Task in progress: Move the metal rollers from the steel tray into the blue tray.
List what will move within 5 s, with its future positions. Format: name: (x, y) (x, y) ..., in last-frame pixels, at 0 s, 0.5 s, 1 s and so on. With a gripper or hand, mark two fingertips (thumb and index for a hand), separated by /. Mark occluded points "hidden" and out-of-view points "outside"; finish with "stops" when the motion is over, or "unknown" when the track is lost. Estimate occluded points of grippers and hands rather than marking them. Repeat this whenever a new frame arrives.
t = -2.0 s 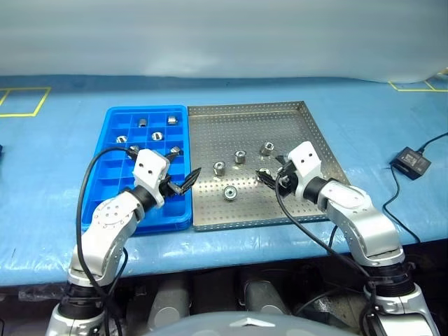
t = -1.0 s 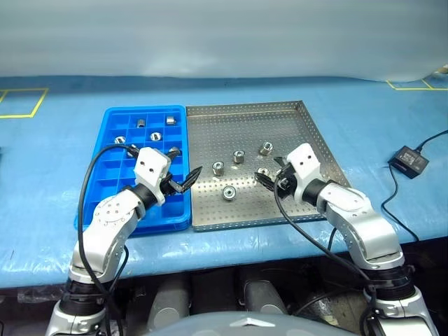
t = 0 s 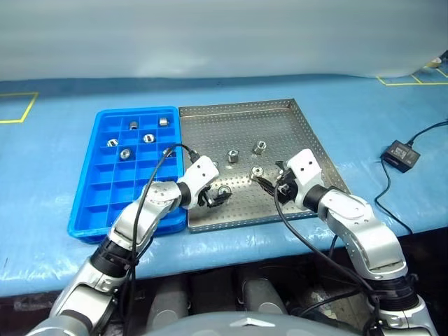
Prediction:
metal roller: (224, 192) (222, 192) (222, 190) (223, 191) (222, 190) (220, 190) (220, 188) (231, 189) (219, 188) (213, 188) (213, 187)
metal roller: (213, 167) hidden hidden (214, 168) hidden hidden (214, 168) (227, 169) hidden hidden hidden
metal roller: (233, 156) (230, 156) (232, 156) (235, 156) (233, 156) (230, 156) (234, 156) (248, 158) (232, 156) (225, 155) (225, 155)
metal roller: (260, 147) (257, 146) (259, 147) (262, 148) (260, 147) (257, 146) (260, 147) hidden (260, 147) (251, 146) (251, 146)
metal roller: (257, 173) (253, 172) (255, 173) (258, 174) (256, 173) (253, 173) (257, 174) hidden (255, 174) (248, 171) (249, 171)
metal roller: (283, 172) (280, 172) hidden hidden hidden hidden hidden (299, 178) hidden (275, 171) (276, 172)
left gripper: (216, 179)/(232, 194) (218, 184)/(228, 192) (219, 174)/(225, 181) (214, 167)/(229, 179) (221, 181)/(237, 199) (218, 182)/(230, 193) (208, 144)/(222, 153) (152, 155)/(178, 162) (219, 168)/(238, 185) (214, 175)/(230, 190) (212, 181)/(221, 192)
right gripper: (255, 178)/(275, 162) (256, 178)/(275, 164) (249, 183)/(268, 169) (246, 183)/(265, 169) (247, 183)/(267, 169) (246, 186)/(265, 171) (232, 188)/(249, 171) (228, 183)/(242, 165) (249, 188)/(267, 173) (250, 184)/(270, 169) (249, 182)/(268, 167)
hand on the left: outside outside (410, 280)/(421, 288) (390, 230)/(408, 239) (389, 211)/(395, 216) (386, 209)/(393, 214) (391, 211)/(398, 216) (406, 224)/(413, 229) (389, 209)/(396, 213) (379, 200)/(386, 206) (379, 200)/(386, 206)

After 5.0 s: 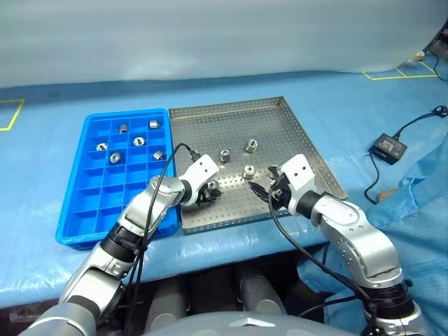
metal roller: (213, 187) (216, 171) (119, 145) hidden (109, 172) (100, 177) (93, 181) (93, 181) (92, 182) (90, 183) (87, 185)
metal roller: hidden hidden (219, 165) (222, 165) (218, 165) (212, 165) (213, 162) (272, 163) (344, 167) (405, 193) (402, 200)
metal roller: (225, 155) (226, 155) (240, 157) (243, 157) (239, 157) (232, 156) (226, 156) (279, 157) (348, 162) hidden hidden
metal roller: (251, 146) (253, 146) (267, 149) (270, 150) (266, 149) (258, 148) (251, 147) stops
metal roller: (249, 171) (250, 171) (262, 176) hidden (261, 175) (255, 173) (251, 171) stops
metal roller: (276, 172) hidden (293, 176) hidden hidden hidden hidden hidden hidden hidden (271, 171)
left gripper: (212, 181)/(221, 192) (216, 165)/(229, 176) (112, 142)/(127, 145) (119, 152)/(140, 155) (186, 134)/(212, 145) (203, 155)/(217, 171) (203, 158)/(216, 174) (202, 158)/(216, 174) (202, 158)/(216, 174) (214, 158)/(227, 173) (234, 158)/(246, 173)
right gripper: (249, 182)/(268, 167) (246, 186)/(264, 171) (221, 179)/(237, 162) (230, 175)/(247, 158) (238, 181)/(256, 165) (232, 178)/(251, 163) (232, 178)/(251, 162) (232, 178)/(251, 162) (232, 177)/(251, 162) (236, 179)/(255, 163) (243, 181)/(262, 166)
hand on the left: (379, 200)/(386, 206) (381, 202)/(388, 207) (396, 216)/(403, 220) (400, 219)/(407, 224) (362, 203)/(367, 204) (219, 150)/(212, 138) (209, 161)/(203, 152) (275, 164)/(257, 160) (358, 166)/(323, 170) (381, 184)/(349, 190) (308, 179)/(290, 180)
hand on the right: outside outside outside outside outside outside outside outside (445, 265)/(439, 270) (413, 204)/(401, 225) (390, 196)/(384, 215)

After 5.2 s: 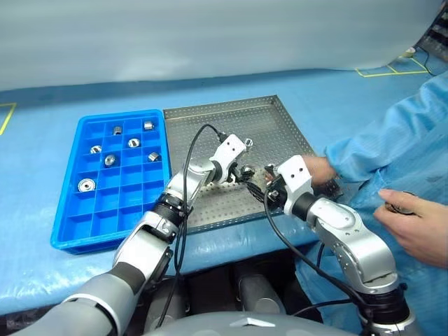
metal roller: (86, 186) (78, 191) (77, 192) (83, 188) (98, 178) (95, 180) (91, 183) (90, 183) hidden hidden (115, 169)
metal roller: (400, 203) (334, 167) (274, 130) hidden (206, 161) (204, 162) (200, 163) (185, 160) (152, 151) (112, 179) hidden
metal roller: (248, 145) (240, 143) (238, 144) (243, 145) (257, 146) (254, 146) (250, 145) (252, 145) (258, 147) (271, 149) (272, 150)
metal roller: (247, 172) (256, 161) (259, 159) (270, 158) (297, 155) (331, 163) (252, 170) (240, 188) hidden hidden hidden
metal roller: (271, 171) (264, 169) (263, 169) (270, 167) (292, 162) (378, 185) (374, 189) (345, 186) (297, 169) (297, 170) (301, 172)
left gripper: (242, 158)/(254, 173) (236, 155)/(246, 167) (227, 157)/(237, 166) (206, 157)/(217, 168) (190, 150)/(204, 165) (199, 153)/(209, 169) (202, 156)/(210, 169) (186, 154)/(195, 163) (149, 145)/(163, 151) (104, 174)/(120, 175) (98, 180)/(127, 182)
right gripper: (246, 182)/(265, 167) (243, 181)/(263, 166) (241, 182)/(262, 167) (237, 182)/(257, 167) (230, 181)/(249, 165) (230, 181)/(249, 166) (230, 181)/(249, 166) (228, 182)/(247, 167) (224, 187)/(240, 168) stops
hand on the left: (279, 176)/(267, 176) (351, 169)/(317, 169) (245, 142)/(233, 135) (231, 152)/(215, 144) (296, 164)/(283, 155) (340, 169)/(319, 171) (283, 166)/(272, 165) (316, 171)/(300, 170) (307, 167)/(292, 156) (372, 195)/(370, 188) (398, 212)/(391, 203)
hand on the right: (380, 192)/(378, 211) (368, 190)/(365, 198) (381, 196)/(373, 197) (385, 198)/(378, 199) (380, 200)/(375, 201) (374, 176)/(366, 196) (370, 181)/(363, 199) (374, 197)/(370, 213) (410, 225)/(396, 229) (445, 278)/(438, 284) outside

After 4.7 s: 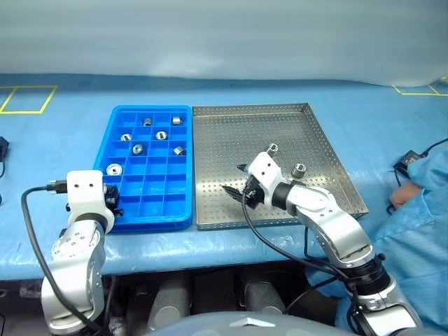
metal roller: (114, 169) (115, 169) (106, 174) (90, 183) (79, 190) (79, 191) hidden hidden (110, 172) stops
metal roller: (106, 192) hidden (96, 217) (84, 227) (75, 235) (75, 235) hidden hidden (101, 213) stops
metal roller: (272, 150) (273, 150) (265, 148) (250, 145) (241, 144) (241, 144) (264, 148) (274, 150) (268, 150) (267, 149) (260, 148)
metal roller: hidden hidden (255, 189) (243, 185) (233, 180) (220, 163) (147, 168) (132, 185) (129, 192) (128, 192) (126, 190)
metal roller: (299, 171) (302, 172) hidden (278, 163) (269, 160) (269, 160) (291, 168) (301, 172) hidden hidden hidden
left gripper: (98, 187)/(115, 188) (98, 176)/(136, 178) (204, 162)/(226, 179) (233, 167)/(249, 185) (231, 171)/(243, 184) (219, 156)/(234, 167) (141, 163)/(160, 168) (124, 176)/(142, 179) (180, 159)/(201, 167) (197, 163)/(218, 173) (187, 163)/(209, 172)
right gripper: (222, 186)/(237, 167) (225, 184)/(240, 166) (250, 185)/(265, 174) (263, 188)/(277, 176) (247, 194)/(265, 180) (240, 194)/(259, 178) (224, 181)/(241, 164) (220, 180)/(236, 163) (247, 152)/(262, 139) (256, 145)/(275, 140) (251, 145)/(269, 140)
hand on the left: (395, 208)/(392, 201) (399, 215)/(390, 204) (391, 208)/(381, 197) (374, 194)/(364, 183) (362, 186)/(352, 176) (361, 186)/(352, 175) (388, 206)/(378, 195) (399, 216)/(390, 204) (394, 211)/(385, 200) (361, 147)/(348, 145) (241, 160)/(229, 159)

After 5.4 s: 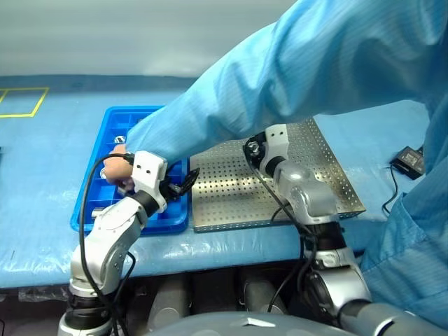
metal roller: (107, 173) hidden (115, 169) (118, 168) (123, 166) (111, 171) (101, 176) (98, 178) (99, 176) hidden (115, 169)
metal roller: hidden hidden (302, 203) hidden hidden hidden hidden hidden (290, 197) hidden (300, 203)
metal roller: (253, 147) (209, 161) (166, 159) (161, 160) (166, 163) hidden (142, 171) hidden hidden (158, 165) hidden
metal roller: (125, 188) hidden hidden hidden (231, 200) (220, 198) (209, 196) (192, 180) (155, 164) (125, 177) (133, 186)
metal roller: hidden (297, 170) (300, 172) (306, 174) (312, 176) (299, 172) (290, 168) (287, 167) (291, 169) (300, 172) hidden
left gripper: (176, 160)/(199, 168) (124, 160)/(149, 165) (105, 168)/(134, 172) (129, 163)/(156, 169) (161, 154)/(185, 162) (196, 161)/(212, 172) (208, 179)/(218, 188) (199, 171)/(208, 178) (157, 156)/(170, 159) (118, 170)/(135, 172) (166, 161)/(185, 169)
right gripper: (246, 146)/(261, 139) (197, 165)/(213, 153) (157, 165)/(171, 152) (170, 165)/(185, 148) (195, 166)/(212, 145) (219, 175)/(238, 154) (225, 185)/(245, 164) (219, 196)/(238, 176) (207, 204)/(224, 183) (206, 197)/(222, 176) (236, 171)/(255, 155)
hand on the left: (129, 188)/(118, 186) (222, 151)/(215, 151) (309, 162)/(307, 156) (366, 193)/(365, 186) (418, 228)/(417, 222) (417, 228)/(413, 220) (409, 227)/(405, 215) (417, 240)/(419, 237) (430, 258)/(442, 269) outside outside

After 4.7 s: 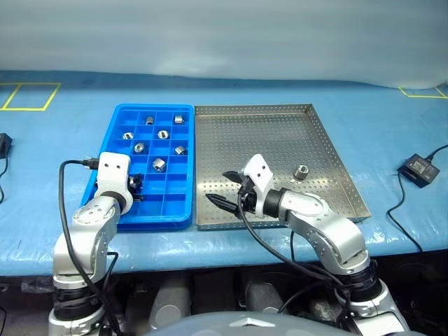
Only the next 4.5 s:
metal roller: hidden (115, 169) (105, 174) (103, 175) (101, 176) (106, 173) hidden (105, 174) stops
metal roller: hidden (105, 209) (96, 215) (95, 217) (92, 219) hidden hidden hidden (99, 213) (99, 213)
metal roller: (159, 165) hidden (150, 167) (148, 168) (146, 169) (152, 167) stops
metal roller: (131, 182) (134, 189) (126, 193) (124, 194) (120, 196) hidden (130, 192) hidden hidden hidden
metal roller: (301, 172) hidden (293, 167) (284, 164) (248, 157) (185, 174) (174, 182) (193, 188) (202, 194) (201, 194)
left gripper: (124, 174)/(141, 176) (193, 152)/(214, 165) (218, 174)/(236, 191) (212, 173)/(230, 189) (181, 170)/(201, 182) (137, 175)/(161, 182) (132, 179)/(157, 187) (144, 176)/(168, 184) (150, 176)/(174, 184) (156, 176)/(180, 185)
right gripper: (206, 195)/(223, 174) (257, 155)/(276, 142) (284, 161)/(308, 157) (276, 164)/(293, 158) (240, 157)/(255, 147) (179, 181)/(192, 168) (166, 188)/(180, 173) (171, 185)/(186, 167) (183, 184)/(197, 167) (187, 199)/(203, 182)

